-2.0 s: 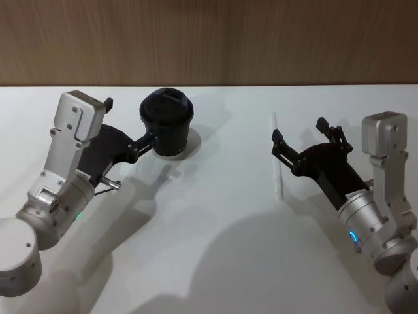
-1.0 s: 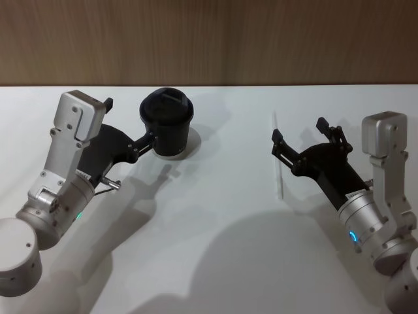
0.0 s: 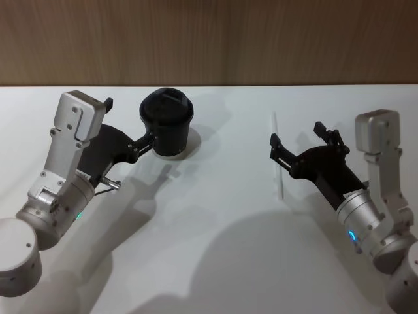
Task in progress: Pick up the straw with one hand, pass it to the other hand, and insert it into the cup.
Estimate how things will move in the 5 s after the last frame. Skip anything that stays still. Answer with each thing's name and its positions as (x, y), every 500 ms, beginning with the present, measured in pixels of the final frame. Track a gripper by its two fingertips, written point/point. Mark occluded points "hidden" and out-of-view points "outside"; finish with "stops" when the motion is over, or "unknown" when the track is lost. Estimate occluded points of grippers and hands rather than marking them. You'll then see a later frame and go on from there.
white straw: (277, 155) (277, 155) (277, 155) (277, 155) (277, 155) (277, 155) (277, 155) (277, 155) (278, 154) (273, 146) (270, 109)
robot's right gripper: (275, 137)/(318, 125) (270, 147)/(311, 134) (268, 160)/(308, 147) (271, 169)/(311, 156) (270, 173)/(309, 160) (269, 175)/(307, 162) (268, 178)/(306, 165) (274, 176)/(296, 169) (283, 178)/(288, 176) (288, 174)/(289, 174) (293, 143)/(295, 142)

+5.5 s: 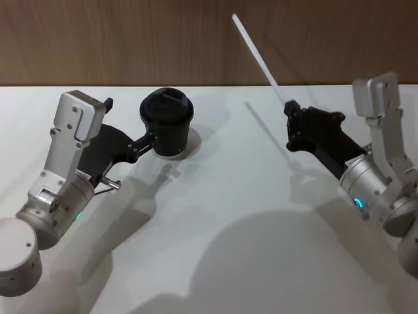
white straw: (268, 71) (248, 49) (227, 43) (210, 44) (204, 44) stops
robot's left gripper: (111, 100)/(154, 123) (111, 100)/(154, 123) (111, 100)/(154, 123) (109, 99)/(153, 121) (108, 84)/(153, 104) (114, 65)/(155, 81) (127, 48)/(159, 61) (132, 35)/(155, 42) (139, 34)/(158, 37) (153, 35)/(171, 36) (164, 28)/(181, 27)
robot's right gripper: (288, 104)/(290, 103) (275, 82)/(276, 81) (253, 76)/(254, 75) (238, 77)/(239, 76) (234, 77)/(235, 76) stops

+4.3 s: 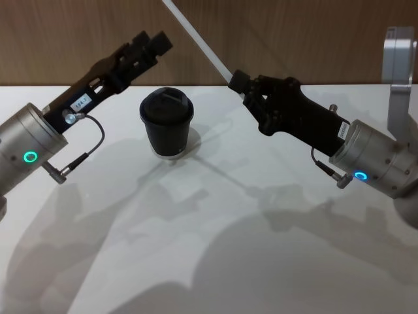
white straw: (202, 44) (202, 44) (202, 44) (202, 44) (202, 44) (203, 43) (198, 43) (191, 43) (183, 42) (167, 38) (153, 35)
robot's left gripper: (148, 35)/(167, 37) (160, 31)/(177, 31) (171, 24)/(187, 22) (183, 18)/(199, 15) (192, 12)/(205, 9) (195, 9)/(200, 7) (195, 7)/(196, 7) (192, 6)/(193, 6) (173, 3)/(174, 3) (157, 1)/(158, 1) (153, 6)/(154, 7)
robot's right gripper: (233, 77)/(234, 76) (233, 77)/(234, 76) (233, 77)/(234, 76) (233, 77)/(234, 76) (233, 77)/(234, 76) (233, 77)/(234, 76) (232, 77)/(234, 75) (224, 81)/(235, 67) (218, 89)/(240, 61) stops

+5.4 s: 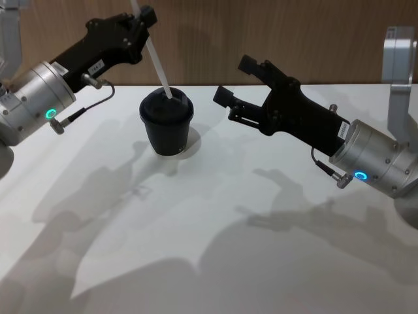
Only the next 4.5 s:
white straw: (147, 36) (144, 40) (144, 45) (146, 48) (148, 51) (152, 60) (154, 80) (153, 98) (152, 102) (152, 102)
robot's left gripper: (150, 11)/(152, 11) (148, 17)/(149, 18) (149, 25)/(151, 26) (152, 29)/(154, 30) (155, 33)/(157, 34) (159, 42)/(160, 43) (159, 44)/(169, 50) (150, 41)/(176, 56) (131, 45)/(166, 67) (122, 69)/(158, 90)

